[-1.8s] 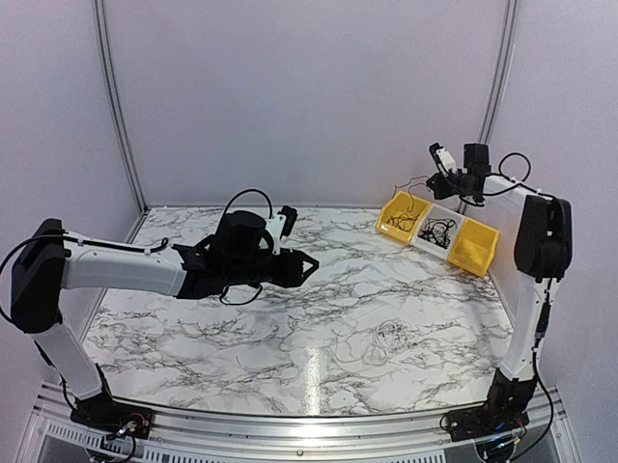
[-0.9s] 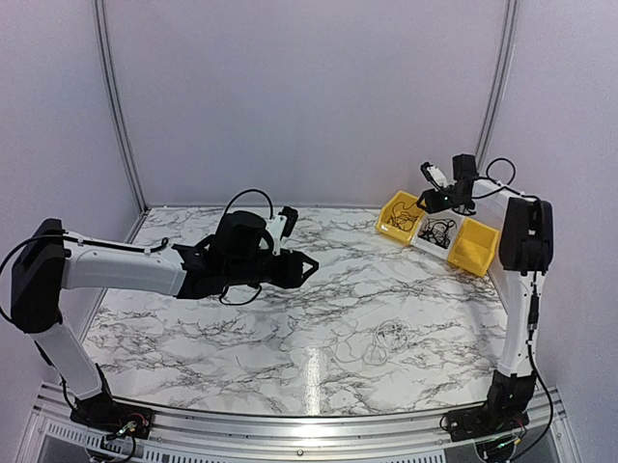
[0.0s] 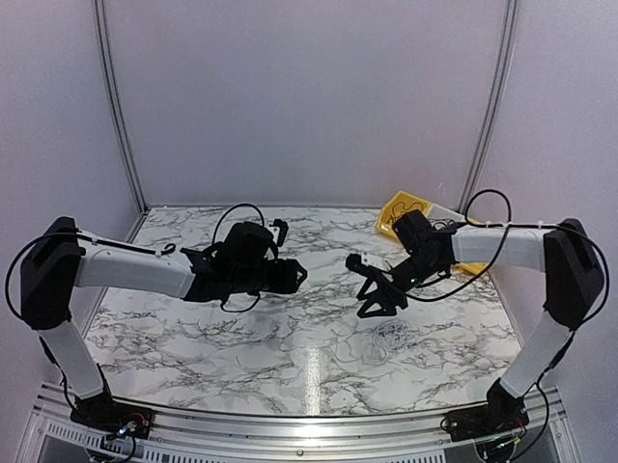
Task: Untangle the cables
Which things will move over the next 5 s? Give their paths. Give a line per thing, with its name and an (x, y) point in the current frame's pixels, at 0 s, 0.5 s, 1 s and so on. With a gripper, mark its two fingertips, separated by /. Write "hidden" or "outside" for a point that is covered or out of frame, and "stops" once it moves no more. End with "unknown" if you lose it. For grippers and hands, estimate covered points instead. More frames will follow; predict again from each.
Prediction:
white cable: (369, 345) (369, 345) (367, 326) (358, 276) (334, 238) (378, 186) (441, 196) (474, 231) (476, 250) (474, 253) (472, 256)
robot's left gripper: (286, 272)/(305, 274) (261, 251)/(282, 250) (260, 245)/(280, 248) (273, 253)/(295, 266) (344, 266)/(362, 275) (343, 297)/(359, 302) (334, 303)/(350, 308) (335, 309)/(351, 314) (331, 310)/(347, 316) stops
robot's right gripper: (359, 315)/(358, 299) (331, 338)/(330, 329) (329, 263)/(329, 263) (335, 186)/(335, 186) (340, 146)/(340, 146) (412, 73)/(412, 73) (467, 120)/(467, 120) (517, 130)/(517, 130) (493, 186)/(493, 186) (480, 219)/(480, 219) (473, 239)/(476, 238)

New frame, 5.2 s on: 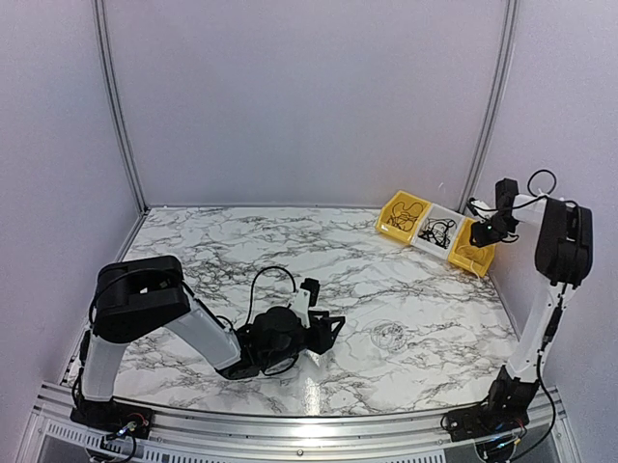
white cable: (388, 335) (388, 335) (388, 335) (388, 335) (388, 335) (388, 335) (388, 335) (388, 335) (388, 337) (384, 328) (370, 300)
white cable: (388, 336) (388, 336) (388, 336) (388, 336) (388, 336) (388, 336) (388, 336) (388, 336) (388, 338) (384, 330) (372, 308)
robot's left gripper: (328, 315)/(344, 320) (327, 317)/(343, 322) (326, 319)/(341, 324) (326, 319)/(341, 324) (325, 321)/(341, 325) (325, 321)/(340, 325) (323, 322)/(338, 326) (322, 322)/(338, 325) (322, 322)/(339, 325) (325, 322)/(343, 326) (344, 300)/(362, 306)
robot's right gripper: (471, 242)/(479, 240) (477, 253)/(488, 249) (469, 273)/(481, 269) (472, 269)/(472, 269) (478, 236)/(478, 236) (481, 230)/(493, 226) (407, 308)/(410, 295) (385, 325)/(385, 310) (387, 335)/(384, 321) (380, 314)/(380, 314) (368, 272)/(368, 272)

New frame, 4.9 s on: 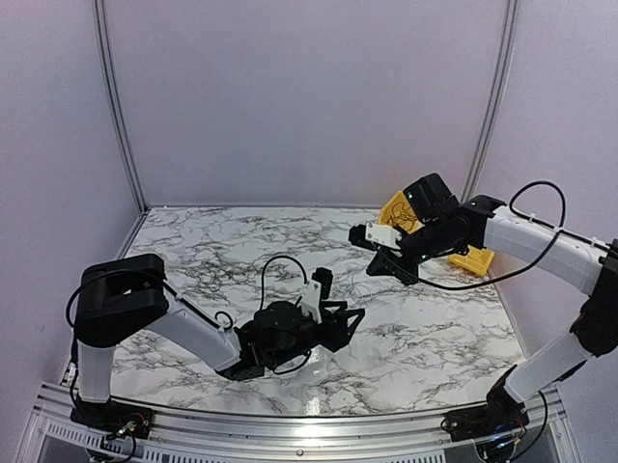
white cable: (371, 302) (370, 265) (377, 219) (393, 178) (408, 164) (400, 176) (400, 177) (404, 178) (404, 177) (407, 162) (415, 147)
white cable: (373, 310) (369, 306) (366, 309) (363, 314) (362, 323) (371, 289) (380, 285) (390, 286) (393, 289) (385, 309) (375, 330)
robot's left gripper: (345, 304)/(362, 311) (358, 281)/(366, 283) (362, 298)/(368, 300) (363, 302)/(369, 303) (353, 312)/(360, 314) (344, 305)/(361, 315) (358, 277)/(378, 286) (379, 270)/(394, 278) (393, 277)/(404, 284) (402, 286)/(402, 286) (380, 314)/(380, 314)
robot's right gripper: (368, 272)/(368, 272) (365, 262)/(365, 262) (388, 150)/(388, 150) (430, 77)/(430, 77) (441, 40)/(441, 40) (421, 86)/(421, 86) (418, 90)/(418, 90) (418, 92)/(418, 92) (418, 93)/(418, 93) (433, 60)/(433, 60) (448, 90)/(448, 90)

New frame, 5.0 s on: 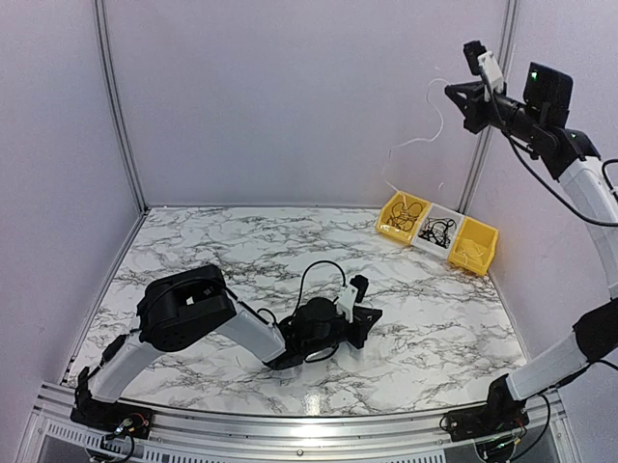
white cable: (412, 146) (474, 191) (494, 225) (483, 239) (479, 245) (474, 250) (473, 251) hidden hidden hidden hidden
white cable: (376, 330) (369, 339) (368, 340) (368, 340) (368, 340) (367, 336) (368, 331) (372, 326) (369, 328) (358, 329) (358, 330)
robot's left gripper: (380, 314)/(380, 314) (374, 323)/(374, 323) (373, 324)/(374, 324) (373, 323)/(374, 323) (373, 323)/(374, 323) (373, 323)/(374, 323) (381, 309)/(381, 309) (386, 310)/(387, 310) (388, 313)/(391, 316) (344, 326)/(357, 338) (330, 334)/(344, 343)
robot's right gripper: (448, 90)/(448, 90) (499, 150)/(499, 150) (514, 185)/(514, 185) (500, 205)/(500, 205) (491, 226)/(492, 227) (485, 231)/(495, 231) (419, 262)/(422, 251) (379, 304)/(373, 293) (372, 299)/(372, 299) (372, 299)/(372, 299) (375, 295)/(375, 295)

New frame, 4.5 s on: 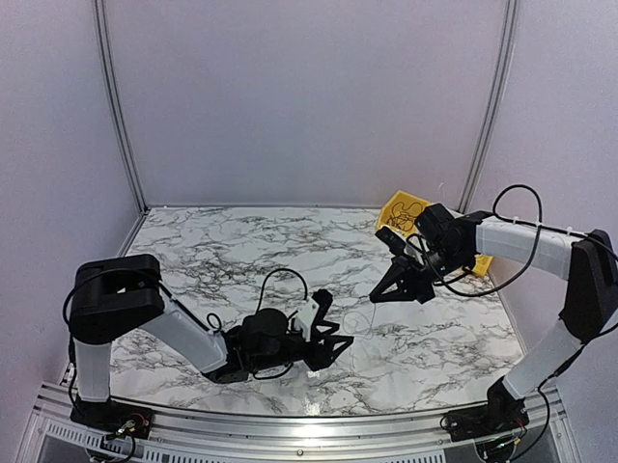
white cable: (357, 329) (358, 330) (358, 331) (358, 332) (358, 331) (358, 330) (359, 331) (361, 327) (369, 300) (380, 274) (394, 254)
robot's left gripper: (338, 327)/(352, 340) (332, 333)/(346, 343) (334, 348)/(348, 357) (348, 357)/(357, 364) (338, 358)/(350, 367) (336, 351)/(349, 360) (344, 351)/(354, 359) (351, 359)/(354, 360) (323, 366)/(323, 366) (312, 371)/(312, 372) (319, 368)/(319, 368)
robot's right gripper: (372, 298)/(372, 298) (375, 295)/(375, 295) (375, 295)/(375, 295) (375, 295)/(375, 295) (375, 295)/(375, 295) (375, 295)/(375, 295) (375, 295)/(375, 295) (375, 295)/(375, 295) (417, 220)/(417, 220) (444, 176)/(444, 176) (462, 166)/(462, 166)

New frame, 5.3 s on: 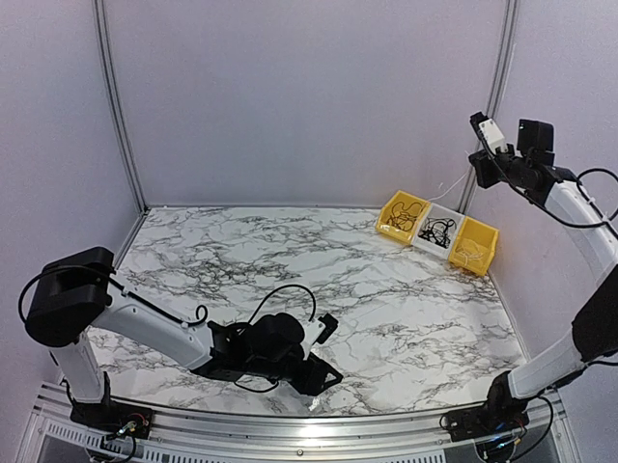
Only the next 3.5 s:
white cable: (409, 222) (466, 230) (473, 236) (478, 242) (473, 247) stops
robot's left gripper: (325, 367)/(341, 378) (331, 369)/(346, 381) (331, 369)/(346, 381) (331, 370)/(345, 381) (331, 374)/(345, 385) (334, 375)/(347, 386) (335, 374)/(348, 385) (322, 364)/(339, 375)
robot's right gripper: (471, 159)/(471, 159) (492, 138)/(492, 138) (507, 119)/(507, 119) (487, 176)/(487, 176) (480, 207)/(480, 207) (480, 228)/(480, 228) (478, 228)/(483, 226) (477, 209)/(497, 202)

